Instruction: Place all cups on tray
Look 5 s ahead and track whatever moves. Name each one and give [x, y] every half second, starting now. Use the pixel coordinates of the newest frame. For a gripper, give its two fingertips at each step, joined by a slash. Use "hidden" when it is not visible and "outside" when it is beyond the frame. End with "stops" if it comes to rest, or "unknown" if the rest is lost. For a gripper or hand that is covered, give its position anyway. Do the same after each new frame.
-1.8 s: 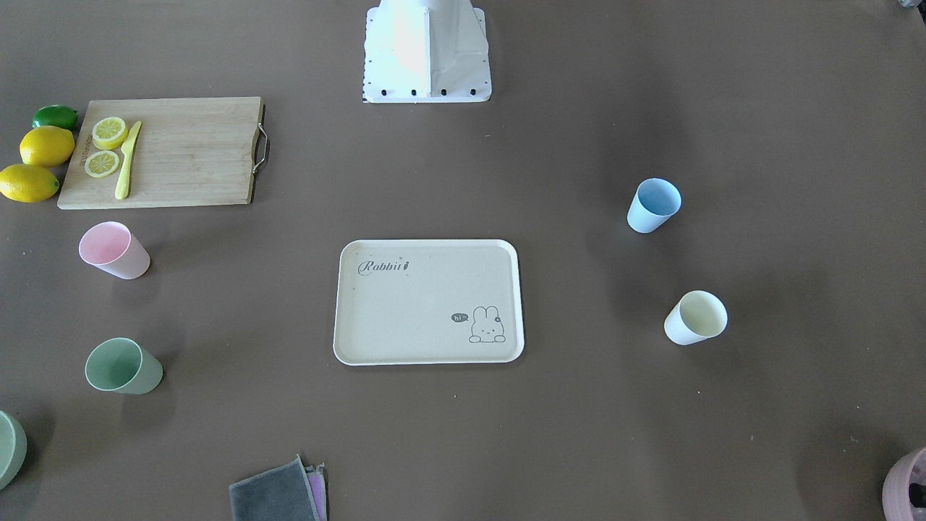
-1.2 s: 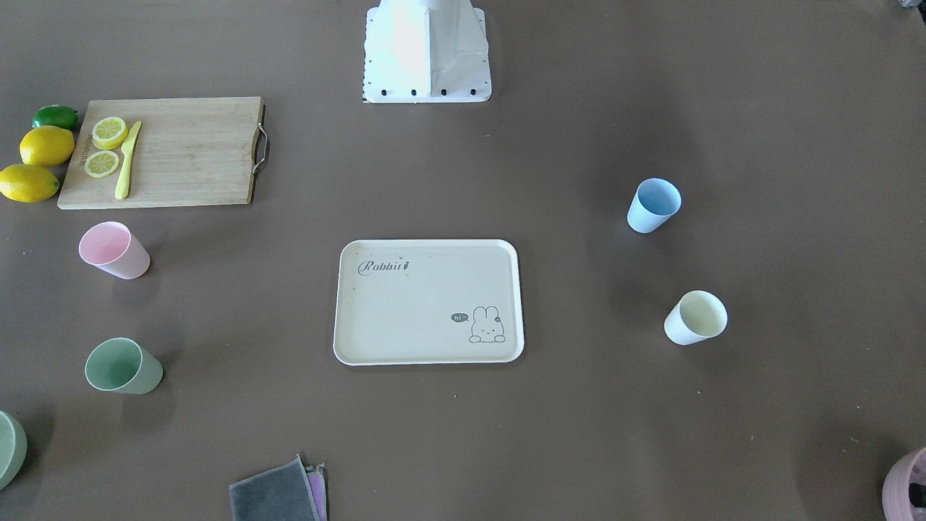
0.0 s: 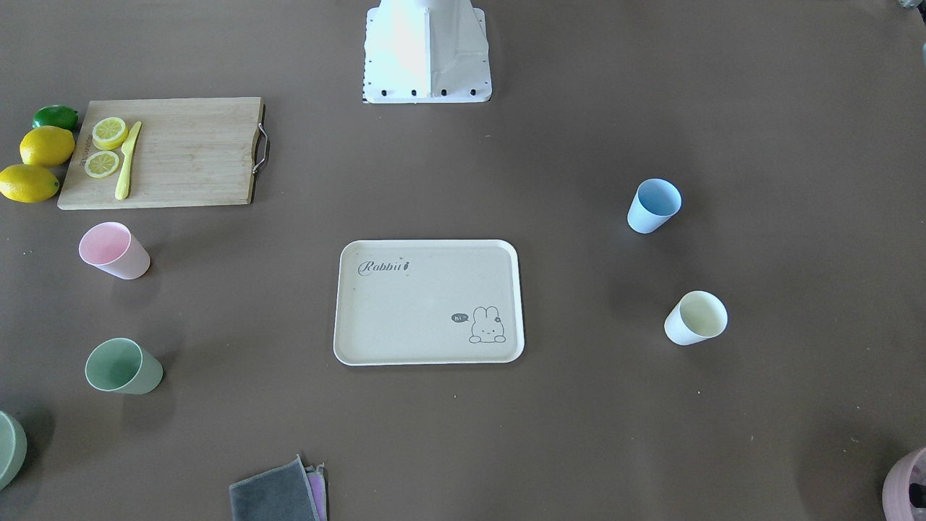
cream cup: [696, 317] [696, 317] [694, 317] [691, 317] [670, 317] [571, 318] [518, 321] [493, 322] stops
robot's left gripper: outside [842, 330]/[784, 311] [767, 339]/[714, 323] [723, 334]/[690, 324] [698, 327]/[696, 327] [599, 327]/[598, 327] [514, 325]/[513, 325] [505, 327]/[489, 325] [560, 319]/[501, 307] [714, 325]/[651, 302] [757, 327]/[692, 303]
robot's right gripper: outside outside [33, 253]/outside [35, 253]/outside [35, 253]/outside [39, 254]/outside [43, 253]/outside [46, 252]/outside [41, 246]/outside [58, 237]/outside [95, 248]/[39, 250]

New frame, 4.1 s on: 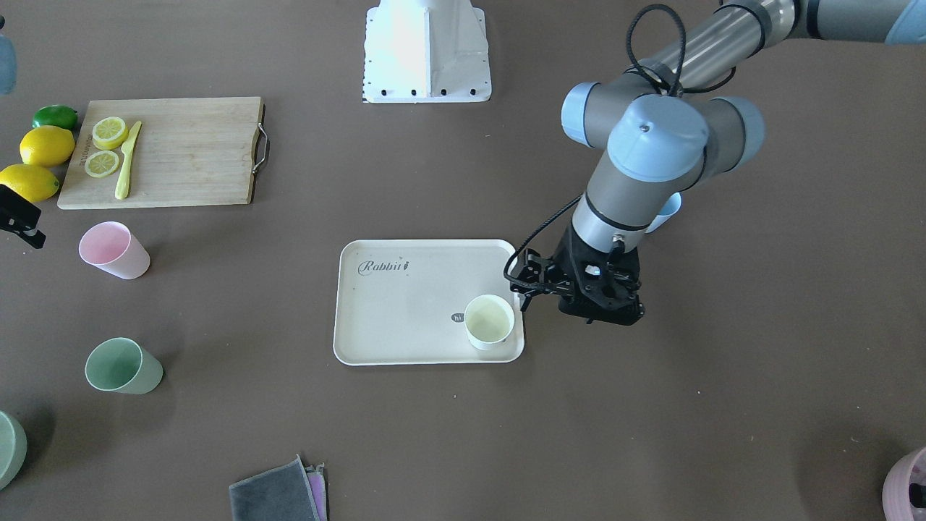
pink cup: [114, 250] [114, 250] [114, 250] [147, 255] [187, 260] [252, 259] [357, 249] [364, 252] stops
robot's left gripper: [578, 318]/[518, 305] [732, 326]/[668, 302] [757, 327]/[693, 303] [756, 327]/[692, 303] [756, 328]/[691, 303] [756, 327]/[692, 303] [756, 327]/[692, 303] [756, 327]/[692, 304] [755, 324]/[691, 301] [742, 270]/[683, 253] [723, 215]/[676, 200]
robot's right gripper: [39, 243]/outside [66, 238]/[6, 240] [98, 250]/[44, 252] [103, 254]/[85, 256] [122, 259]/[120, 259] [250, 264]/[248, 264] [348, 250]/[346, 250] [354, 254]/[350, 253] [358, 263]/[312, 257] [261, 299]/[198, 294] [114, 319]/[40, 322]

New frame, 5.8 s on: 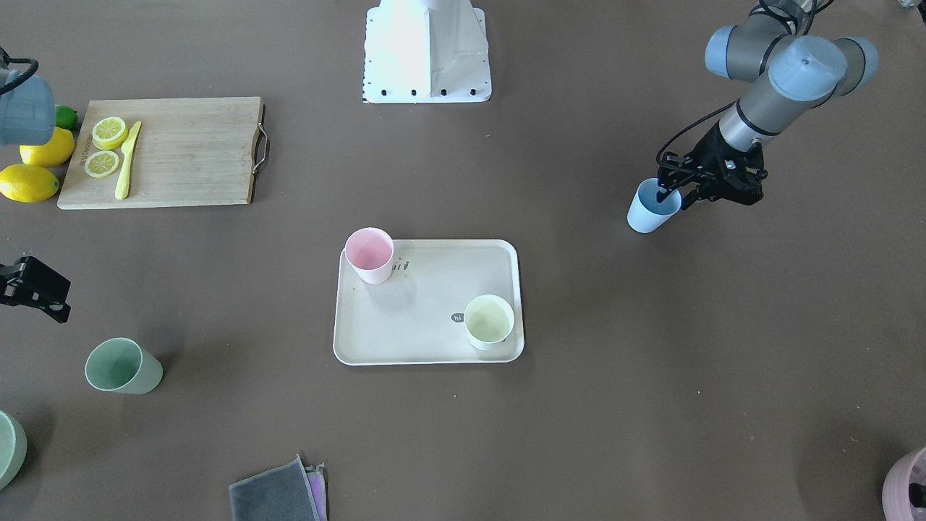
blue cup: [654, 205] [599, 214] [545, 223] [503, 238] [492, 242] stops
green cup: [123, 366] [123, 366] [123, 366] [123, 366] [123, 366] [123, 366] [123, 366] [128, 365] [135, 364] [183, 362] [269, 350]
robot's left gripper: [682, 207]/[654, 198] [644, 218]/[642, 217] [561, 229]/[559, 229] [510, 245]/[508, 245] [506, 249]/[497, 248] [562, 265]/[515, 254] [676, 290]/[620, 270] [696, 293]/[639, 273] [697, 294]/[640, 273] [725, 299]/[666, 280] [842, 313]/[774, 290]
robot's right gripper: [63, 315]/outside [58, 315]/outside [46, 319]/outside [48, 346]/outside [51, 348]/outside [70, 346]/outside [98, 344]/[31, 351] [113, 360]/[53, 366] [117, 365]/[100, 366] [157, 370]/[155, 370] [270, 352]/[268, 352]

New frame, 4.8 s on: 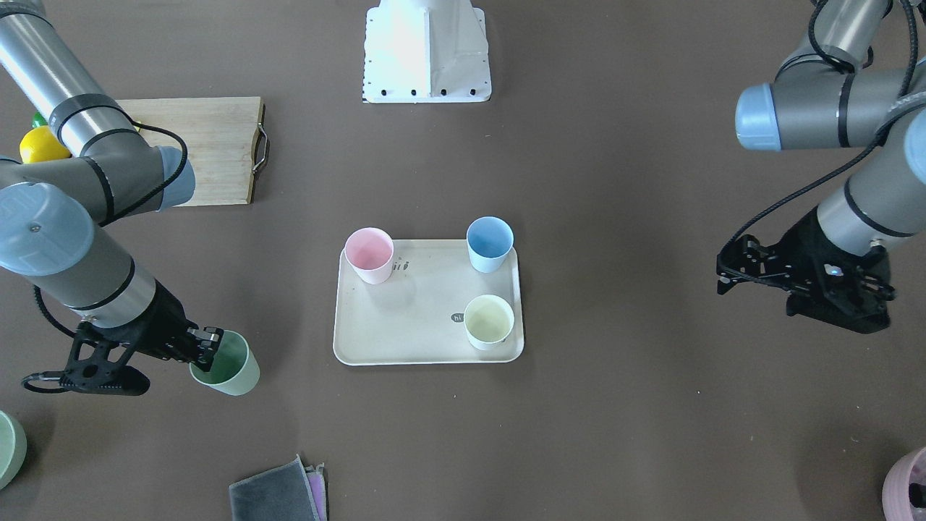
green cup: [224, 362] [316, 337] [373, 321] stops
robot's left gripper: [780, 307]/[716, 287] [868, 314]/[799, 291] [873, 313]/[804, 290] [922, 308]/[849, 288] outside outside outside outside stops
robot's right gripper: [206, 365]/[204, 365] [327, 331]/[325, 331] [367, 319]/[341, 315] [329, 339]/[270, 331] [114, 325]/[39, 330] outside outside outside outside stops

